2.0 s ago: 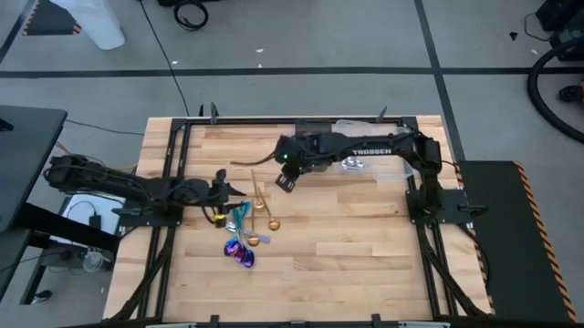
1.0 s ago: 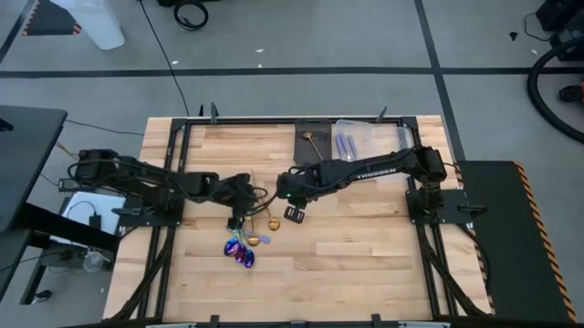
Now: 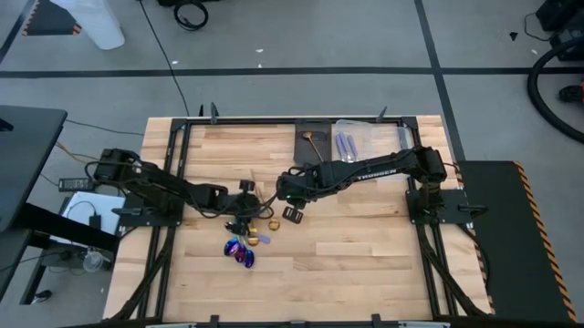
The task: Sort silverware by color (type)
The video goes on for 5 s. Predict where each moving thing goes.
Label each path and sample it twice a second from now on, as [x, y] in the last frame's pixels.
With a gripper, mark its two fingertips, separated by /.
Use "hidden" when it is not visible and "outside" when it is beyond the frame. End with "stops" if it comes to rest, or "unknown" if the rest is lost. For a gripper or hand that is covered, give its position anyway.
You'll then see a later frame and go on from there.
gold spoon: [256, 191] [256, 192] [257, 191] [258, 186] [260, 190] [261, 192] [262, 190] [263, 187] [273, 167] [282, 147] [291, 134]
robot's left gripper: [259, 205]/[258, 213] [259, 208]/[259, 210] [255, 205]/[255, 206] [252, 201]/[252, 202] [250, 204]/[250, 205] [248, 204]/[248, 205] [250, 195]/[248, 202] [249, 184]/[249, 195] stops
robot's right gripper: [291, 198]/[293, 193] [290, 198]/[292, 193] [290, 193]/[292, 188] [277, 187]/[279, 182] [269, 190]/[270, 179] [267, 187]/[268, 180] [268, 188]/[268, 187] [268, 187]/[268, 186] [274, 165]/[275, 164] [283, 150]/[284, 149] [299, 145]/[300, 144]

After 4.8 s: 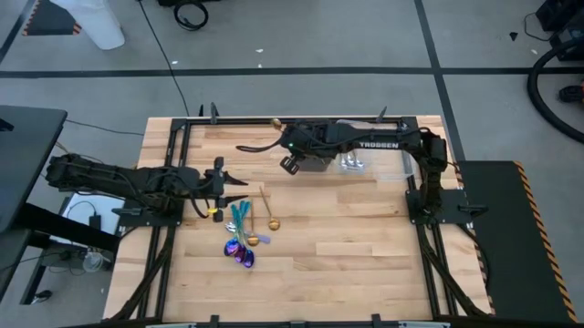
gold spoon: [288, 135] [296, 133] [303, 134] [312, 138] [318, 142] [321, 146] stops
robot's right gripper: [294, 148]/[295, 147] [306, 144]/[307, 143] [314, 146]/[314, 145] [318, 154]/[319, 153] [317, 158]/[319, 157] [313, 157]/[316, 154] [309, 154]/[312, 152] [303, 154]/[306, 152] [287, 165]/[290, 161] [283, 174]/[285, 170] [278, 184]/[281, 180]

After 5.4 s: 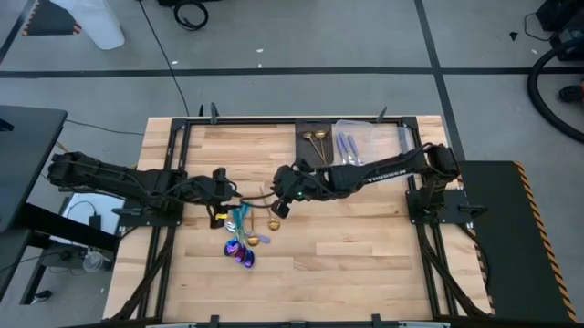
gold spoon: [269, 210] [269, 210] [269, 210] [269, 210] [269, 210] [269, 210] [268, 210] [268, 210] [268, 209] [272, 202] [277, 193]
robot's left gripper: [241, 197]/[241, 207] [240, 203]/[240, 213] [238, 212]/[238, 221] [245, 213]/[244, 223] [266, 211]/[263, 221] [270, 210]/[266, 218] [270, 210]/[266, 218] [269, 211]/[266, 218] [265, 215]/[264, 217] [265, 216]/[264, 217] [276, 211]/[276, 212]
robot's right gripper: [271, 188]/[273, 183] [271, 199]/[273, 194] [272, 202]/[274, 198] [278, 205]/[280, 201] [290, 217]/[291, 213] [294, 224]/[296, 219] [292, 226]/[294, 222] [290, 232]/[291, 227] [290, 232]/[291, 228] [293, 227]/[295, 222] [301, 211]/[303, 207]

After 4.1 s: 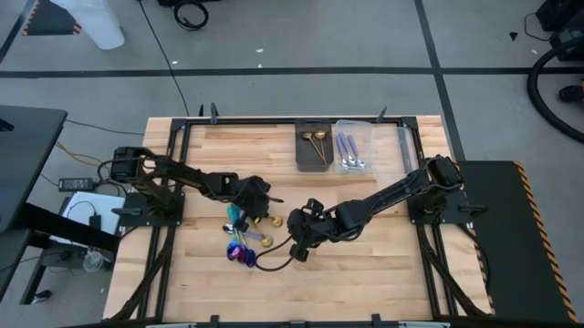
gold spoon: [267, 209] [273, 200] [278, 192] [281, 185] [278, 185] [274, 184] [273, 183] [275, 182] [278, 181] [282, 178] [287, 172]
robot's left gripper: [264, 216]/[264, 217] [266, 216]/[266, 217] [279, 208]/[279, 209] [286, 182]/[286, 183] [285, 185]/[285, 186] [276, 184]/[276, 185] [275, 179]/[275, 180] [280, 172]/[280, 179] [282, 167]/[282, 183] [277, 174]/[277, 189] [267, 191]/[266, 203]
robot's right gripper: [290, 232]/[291, 228] [294, 222]/[296, 217] [303, 210]/[305, 205] [302, 205]/[306, 198] [290, 192]/[294, 184] [275, 191]/[278, 182] [271, 182]/[272, 178] [271, 183]/[271, 182] [277, 186]/[277, 185] [282, 184]/[282, 183] [287, 179]/[287, 178]

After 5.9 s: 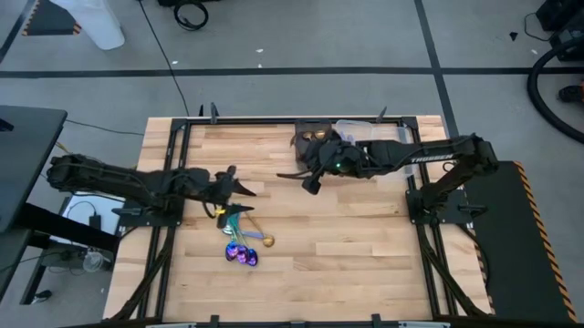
gold spoon: [300, 150] [304, 138] [308, 137] [310, 135] [315, 125] [317, 120] [315, 127] [315, 135] [315, 142] [314, 146] [312, 148]
robot's right gripper: [299, 159]/[299, 158] [304, 149]/[305, 148] [309, 148]/[309, 147] [310, 149]/[310, 148] [315, 138]/[316, 137] [317, 134]/[318, 133] [316, 144]/[317, 143] [317, 148]/[318, 147] [320, 155]/[321, 154] stops

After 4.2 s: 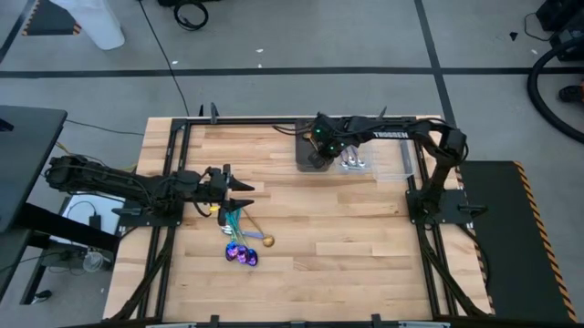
robot's left gripper: [254, 189]/[254, 201] [255, 191]/[255, 203] [255, 198]/[255, 209] [252, 205]/[251, 216] [250, 205]/[250, 217] [246, 222]/[241, 233] [236, 233]/[230, 244] [238, 224]/[235, 236] [238, 228]/[235, 240] [238, 231]/[236, 243] [241, 227]/[238, 239]
robot's right gripper: [322, 157]/[322, 156] [320, 160]/[323, 158] [317, 157]/[319, 155] [308, 151]/[311, 149] [303, 155]/[305, 153] [298, 162]/[300, 160] [292, 163]/[294, 160] [279, 168]/[280, 164] [274, 177]/[275, 174] [276, 184]/[277, 180] [274, 186]/[276, 182]

